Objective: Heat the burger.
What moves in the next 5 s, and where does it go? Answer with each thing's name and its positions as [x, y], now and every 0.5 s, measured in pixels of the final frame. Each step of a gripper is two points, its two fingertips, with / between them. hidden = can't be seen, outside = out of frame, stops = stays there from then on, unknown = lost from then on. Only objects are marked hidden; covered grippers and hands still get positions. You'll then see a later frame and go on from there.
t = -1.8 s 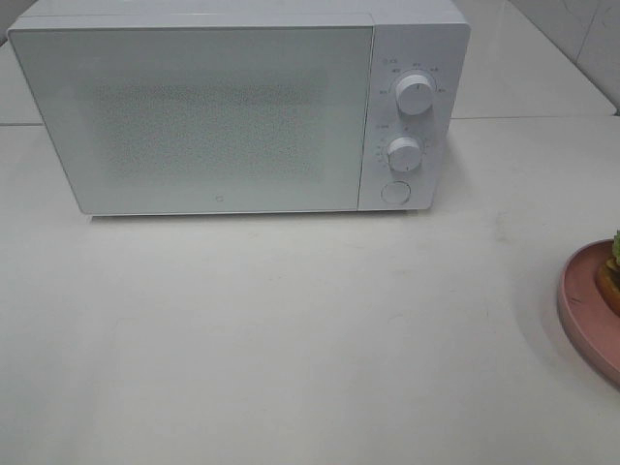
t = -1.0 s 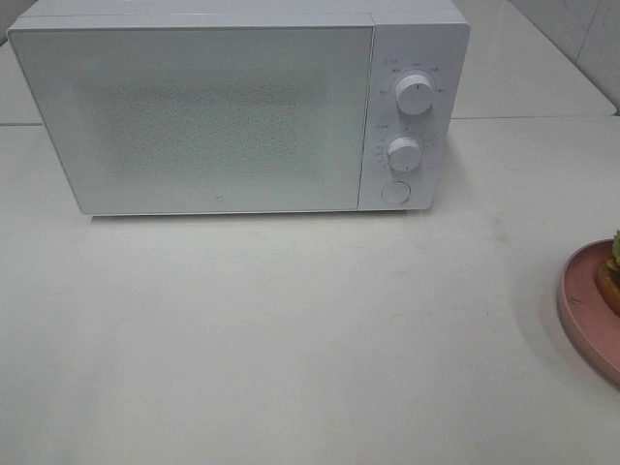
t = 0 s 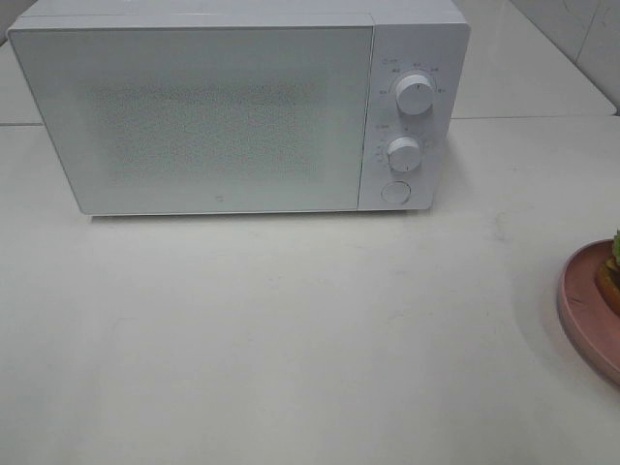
black robot gripper: outside outside [566, 121]/[573, 123] [525, 103]/[533, 103] [481, 127]/[489, 127] [432, 164]/[440, 165] [416, 192]/[423, 194] [431, 196]/[436, 200] [440, 206]/[441, 211] [432, 217]/[433, 222] [420, 208]/[421, 214]

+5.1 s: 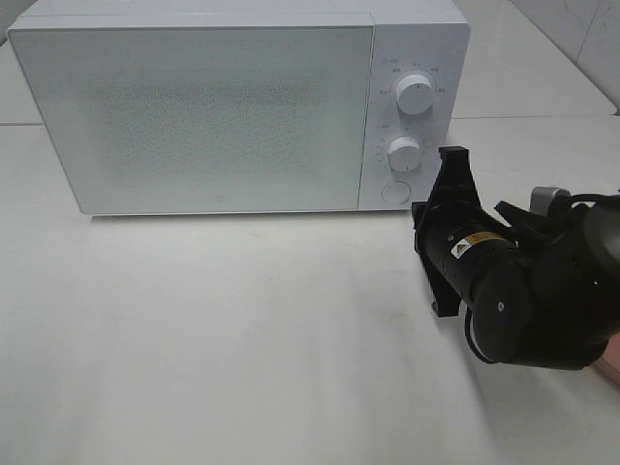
white microwave door: [205, 120] [205, 120] [205, 120] [205, 120] [205, 120] [203, 131] [175, 170] [146, 197] [141, 201] stops
black robot gripper: [418, 205]/[418, 211] [410, 196]/[411, 201] [395, 197]/[396, 202] [394, 192]/[394, 197] [391, 189]/[392, 195] [390, 187]/[391, 193] [389, 187]/[390, 193] [390, 186]/[391, 192] [392, 184]/[393, 189] [399, 203]/[400, 209] [408, 229]/[409, 233]

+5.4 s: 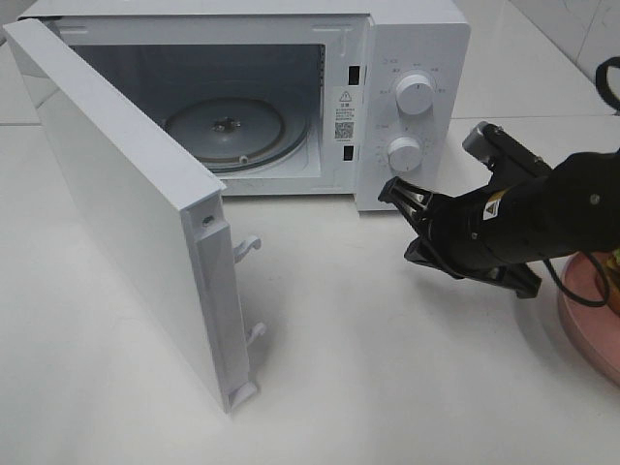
black robot gripper: [415, 249]/[417, 253] [463, 275]/[469, 274] [531, 290]/[538, 288] [570, 346]/[573, 291] [566, 356]/[581, 305] [562, 366]/[588, 319] [567, 366]/[592, 329] [579, 360]/[594, 338] [588, 355]/[598, 339] [599, 351]/[608, 336] [610, 341]/[616, 327]

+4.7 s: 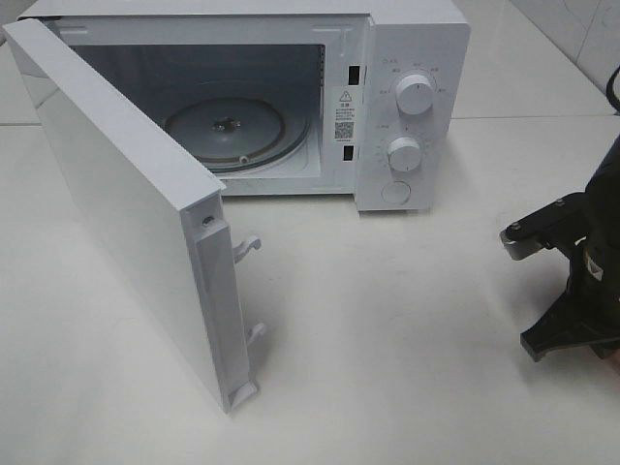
pink plate: [616, 300] hidden hidden [614, 252] [584, 248] [545, 245] [500, 241] [455, 238] [438, 231] [404, 228] [392, 232]
burger: hidden hidden hidden hidden [550, 194] [519, 195] [466, 198] [414, 200] [393, 199] [357, 197] [349, 205]
black robot gripper: [604, 351]/[612, 335] [614, 334]/[618, 322] [614, 308]/[618, 295] [610, 276]/[616, 262] [595, 256]/[600, 241] [568, 241]/[571, 225] [534, 228]/[535, 211] [499, 216]/[499, 198] [482, 200]/[481, 182] [455, 192]/[452, 175] [454, 189]/[452, 172]

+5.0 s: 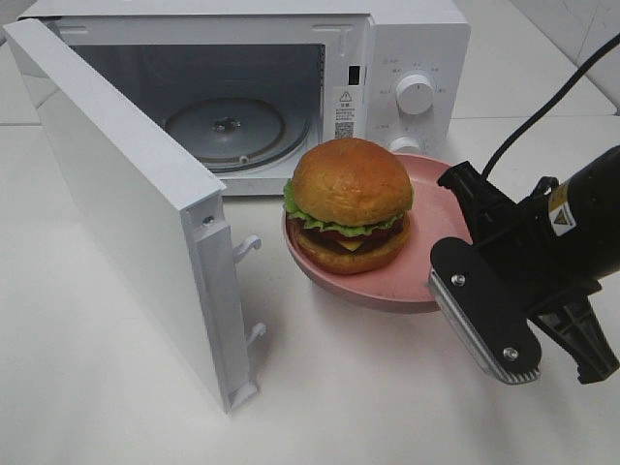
pink plate: [392, 232] [386, 237] [371, 233] [344, 218] [317, 203] [293, 189] [270, 175] [249, 161] [237, 142] [232, 129] [231, 121]
burger: [349, 205] [343, 210] [329, 208] [304, 194] [278, 181] [254, 168] [230, 156] [208, 142] [196, 121] [195, 106] [195, 99]
black robot gripper: [454, 189]/[452, 172] [451, 192]/[449, 175] [436, 187]/[434, 170] [404, 169]/[401, 153] [371, 151]/[369, 135] [341, 137]/[338, 121] [311, 124]/[309, 108] [284, 110]/[282, 96] [268, 95]/[267, 80] [258, 84]/[257, 71] [252, 79]/[251, 67]

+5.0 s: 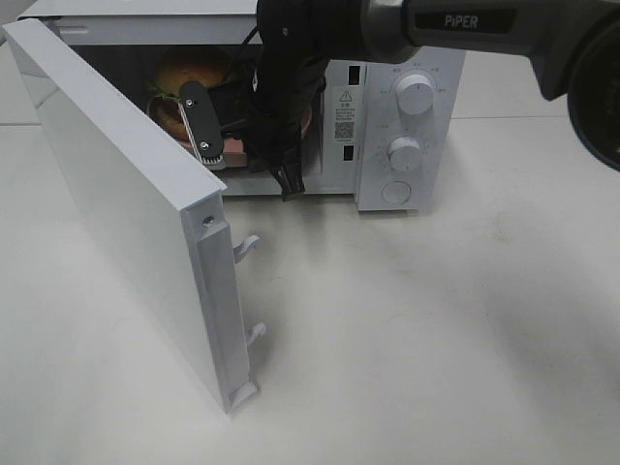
black robot gripper: [252, 79]/[251, 67] [246, 78]/[245, 65] [242, 80]/[241, 67] [249, 132]/[246, 63] [263, 176]/[262, 63] [291, 183]/[295, 53] [333, 183]/[350, 39] [369, 191]/[398, 36] [420, 204]/[461, 63] [510, 212]/[560, 111] outside

